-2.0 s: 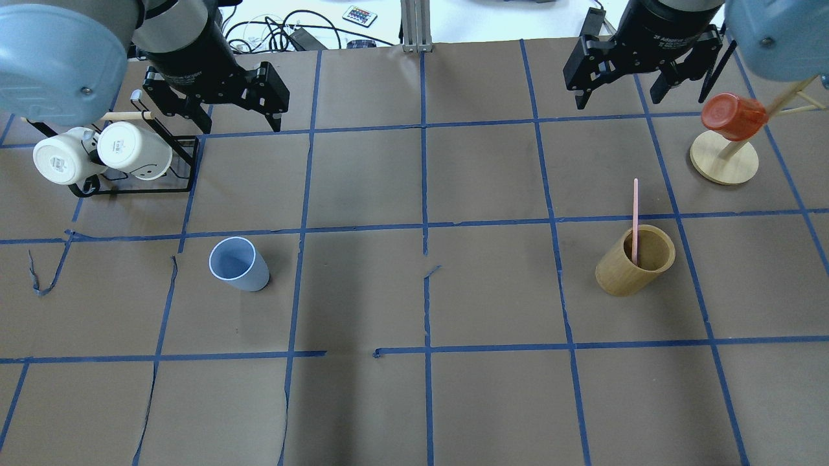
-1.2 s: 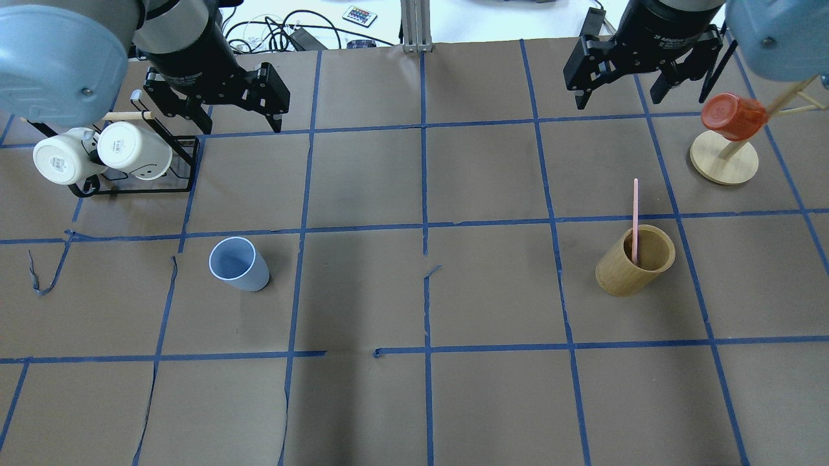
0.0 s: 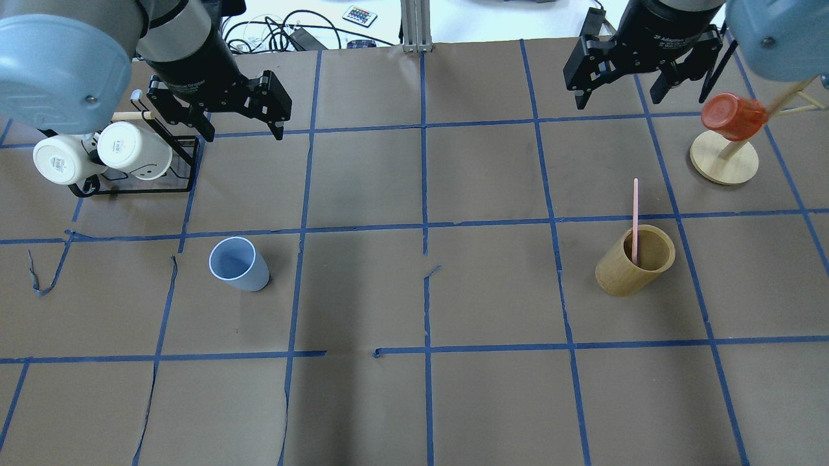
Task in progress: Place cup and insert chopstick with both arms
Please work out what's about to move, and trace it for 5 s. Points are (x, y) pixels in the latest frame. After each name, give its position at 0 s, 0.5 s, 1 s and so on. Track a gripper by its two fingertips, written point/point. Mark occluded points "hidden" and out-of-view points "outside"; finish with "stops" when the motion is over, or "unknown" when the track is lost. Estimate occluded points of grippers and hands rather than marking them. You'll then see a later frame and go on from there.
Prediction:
light blue cup: (240, 264) (240, 264) (240, 264) (240, 264) (240, 264) (261, 259) (283, 253) (311, 248) (406, 262) (426, 284) (421, 290)
robot's left gripper: (214, 135)/(277, 133) (212, 155)/(274, 154) (176, 198)/(231, 200) (167, 242)/(217, 244) (182, 260)/(226, 261) (196, 260)/(229, 260) (218, 263)/(221, 263) (285, 251)/(288, 250) (383, 265)/(386, 264) (401, 287)/(404, 287) (397, 294)/(401, 293)
robot's right gripper: (582, 102)/(651, 98) (582, 102)/(651, 98) (582, 102)/(651, 98) (582, 103)/(650, 99) (582, 103)/(650, 99) (582, 103)/(650, 99) (582, 104)/(650, 100) (585, 107)/(653, 101) (598, 124)/(661, 114) (611, 151)/(667, 137) (609, 185)/(659, 173)

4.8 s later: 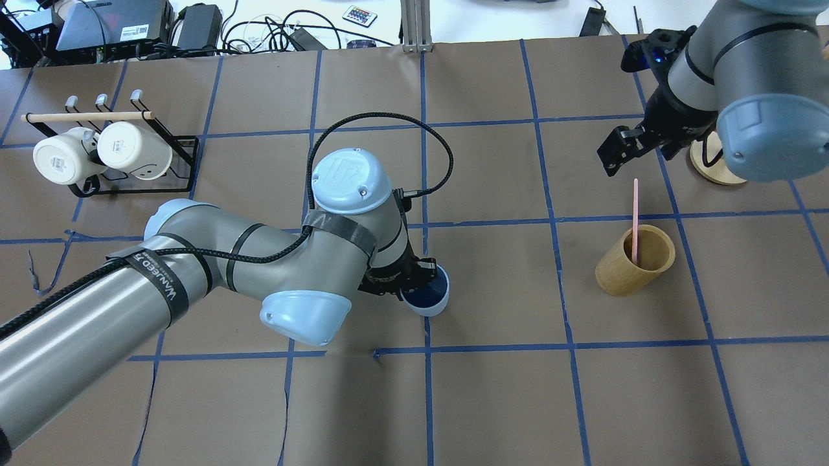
pink chopstick: (635, 228) (634, 229) (632, 234) (634, 229) (645, 204) (633, 173) (562, 169) (491, 164) (438, 206) (423, 255) (427, 262)
robot's left gripper: (400, 292)/(403, 291) (387, 294)/(397, 292) (378, 269)/(397, 266) (291, 194)/(328, 191) (202, 162)/(260, 157) (224, 149)/(286, 144) (228, 153)/(291, 149) stops
robot's right gripper: (610, 169)/(663, 156) (610, 195)/(657, 183) (622, 199)/(641, 194) (631, 192)/(635, 191) (651, 155)/(655, 154) (664, 88)/(668, 87) (602, 58)/(607, 57) (497, 111)/(501, 111) (433, 181)/(437, 180) (418, 219)/(423, 218) (418, 238)/(430, 236)

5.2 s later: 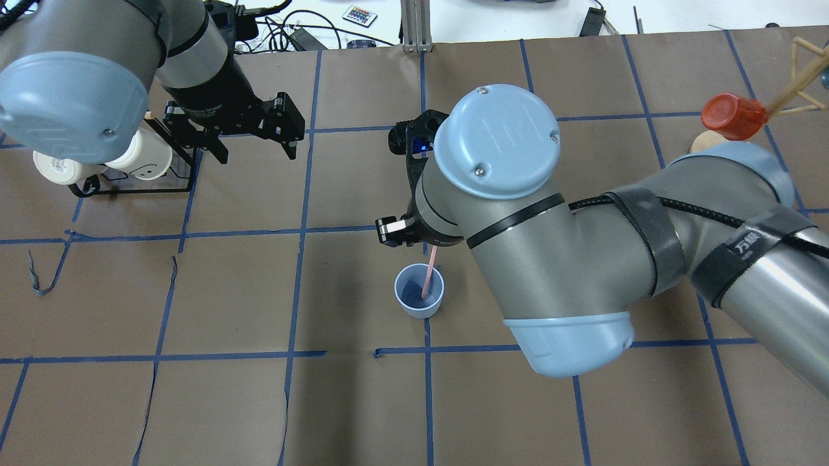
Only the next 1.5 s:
robot's right gripper: (410, 234)/(437, 229) (412, 185)/(481, 178) (535, 123)/(610, 128) (572, 117)/(644, 121)

